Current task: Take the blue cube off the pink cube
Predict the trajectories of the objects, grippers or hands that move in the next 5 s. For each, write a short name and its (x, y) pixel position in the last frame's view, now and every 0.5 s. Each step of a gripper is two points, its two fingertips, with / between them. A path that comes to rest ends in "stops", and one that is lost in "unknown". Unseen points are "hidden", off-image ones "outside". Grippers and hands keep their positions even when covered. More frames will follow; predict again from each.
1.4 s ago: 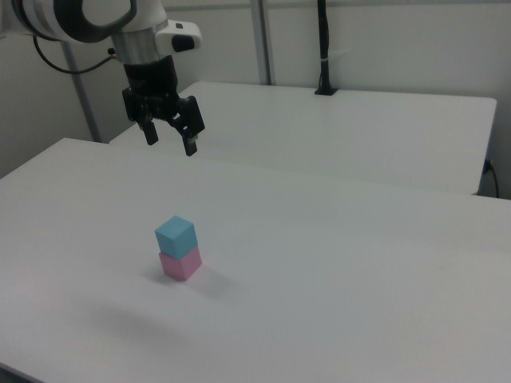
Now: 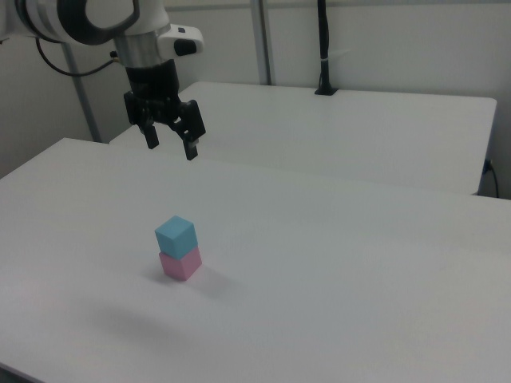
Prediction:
blue cube: (176, 237) (176, 237) (176, 237) (176, 237) (181, 230) (197, 223) (240, 229) (248, 245) (252, 252) stops
gripper: (191, 157)/(156, 148) (205, 200)/(169, 192) (189, 225)/(160, 215) (194, 231)/(167, 221) (191, 239)/(174, 233) (203, 219)/(186, 214) (257, 233)/(237, 228) (269, 248)/(240, 244) (274, 232)/(242, 225) (219, 178)/(190, 169) (186, 155)/(154, 150)

